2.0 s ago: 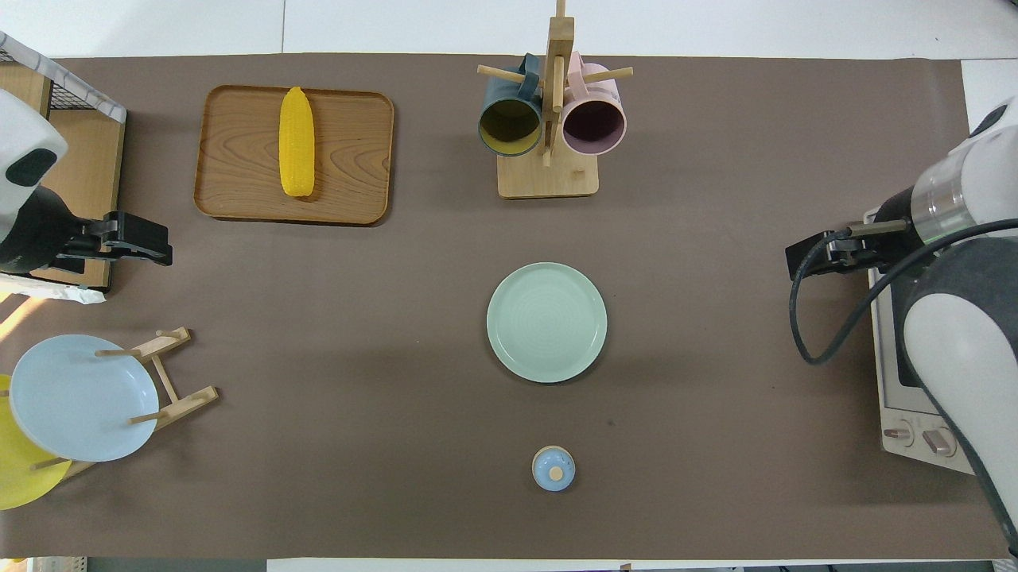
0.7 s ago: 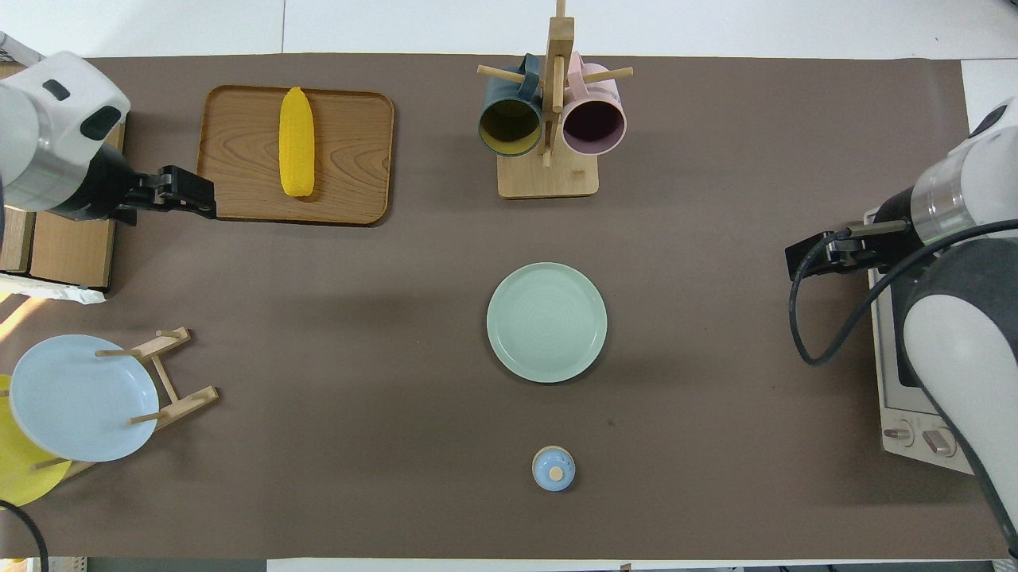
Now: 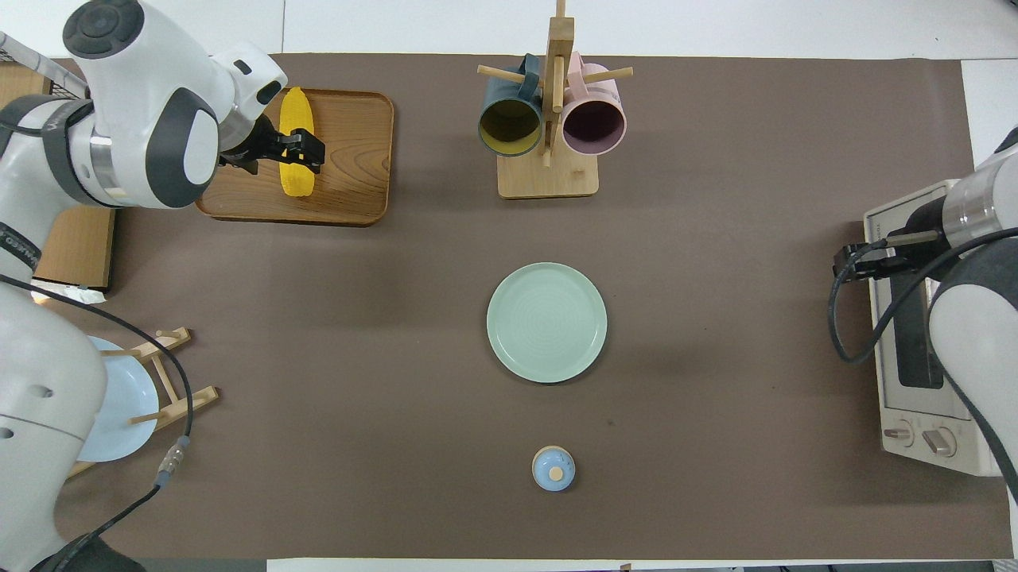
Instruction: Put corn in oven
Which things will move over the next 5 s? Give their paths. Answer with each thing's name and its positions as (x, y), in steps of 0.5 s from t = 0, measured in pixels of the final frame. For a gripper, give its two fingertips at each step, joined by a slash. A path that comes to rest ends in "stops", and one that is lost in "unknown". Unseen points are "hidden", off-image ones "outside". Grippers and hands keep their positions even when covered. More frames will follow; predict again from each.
yellow corn cob: (296, 141) (296, 141) (296, 141) (298, 144) (296, 139) (350, 194) (439, 259) (542, 315) (549, 321) stops
robot's left gripper: (315, 164)/(258, 165) (318, 155)/(263, 152) (325, 159)/(273, 155) (318, 155)/(286, 153) (317, 151)/(282, 151) (407, 236)/(367, 239) (515, 297)/(477, 299) (559, 325)/(525, 326) (563, 330)/(529, 330) (569, 326)/(512, 327) (456, 276)/(393, 281)
robot's right gripper: (877, 269)/(837, 274) (904, 280)/(903, 280) (932, 282)/(931, 282) (941, 291)/(940, 291) (944, 293)/(943, 293) (908, 292)/(907, 292) (859, 290)/(859, 290) (876, 284)/(875, 284) (923, 289)/(923, 289) (927, 293)/(927, 293) (941, 295)/(940, 295)

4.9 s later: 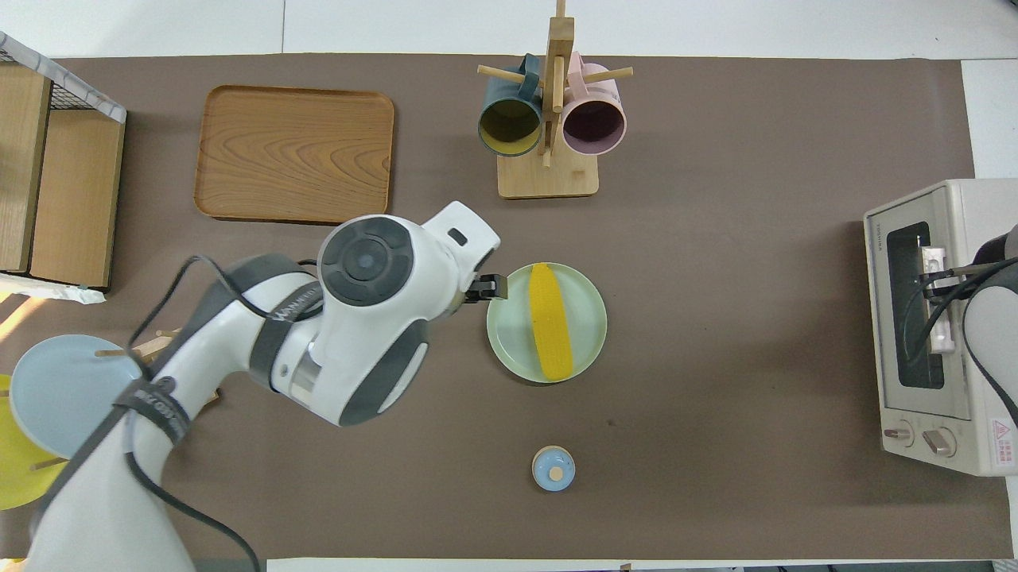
toaster oven door with window: (915, 302) (915, 302) (891, 303) (869, 306) (846, 309) (827, 311) stops
robot's left gripper: (484, 287)/(422, 291) (331, 232)/(264, 237) (202, 251)/(127, 254) (163, 279)/(81, 281) (157, 278)/(75, 281) (170, 251)/(90, 252) stops
robot's right gripper: (939, 294)/(938, 294) (940, 296)/(939, 296) (893, 298)/(892, 298) (847, 300)/(846, 300) (788, 302)/(787, 302) (767, 305)/(766, 305) (763, 305)/(756, 305) (715, 297)/(673, 298) (586, 311)/(550, 310) (503, 330)/(469, 326) (506, 325)/(480, 323)

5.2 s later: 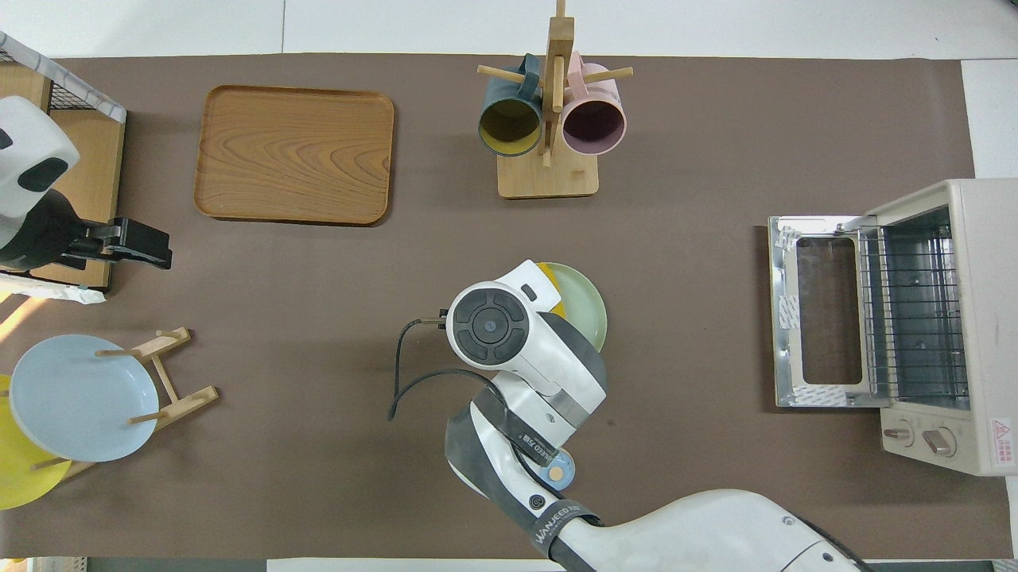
pale green plate: (546, 323) (562, 323) hidden hidden hidden hidden hidden hidden hidden (962, 308) (962, 308)
robot's right gripper: (502, 327)/(485, 325) (512, 320)/(509, 320) (595, 280)/(593, 280) (714, 282)/(712, 282) (821, 292)/(819, 292) (846, 302)/(844, 302) (860, 305)/(847, 305) (847, 288)/(820, 289) (760, 282)/(759, 282) (755, 303)/(755, 303) (765, 304)/(765, 304)

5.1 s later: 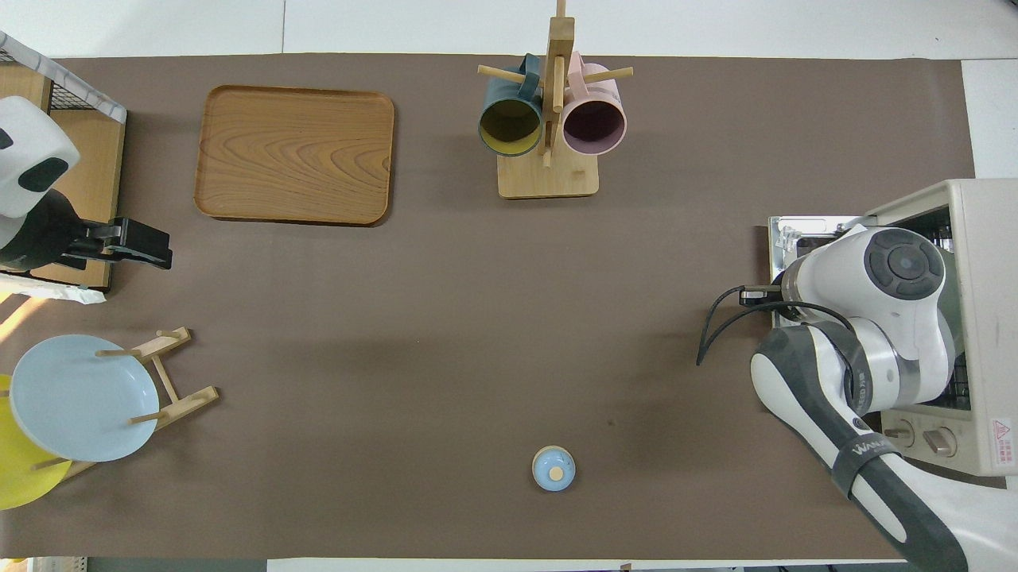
toaster oven door with window: (824, 311) (837, 310) (876, 305) (915, 302) stops
robot's right gripper: (765, 304)/(765, 304) (789, 301)/(789, 301) (865, 294)/(864, 294) (942, 293)/(942, 293) (947, 278)/(911, 284) (900, 263)/(819, 274) (868, 266)/(789, 272) (873, 268)/(790, 273) (870, 269)/(788, 273) (891, 259)/(805, 262) (901, 247)/(814, 249)

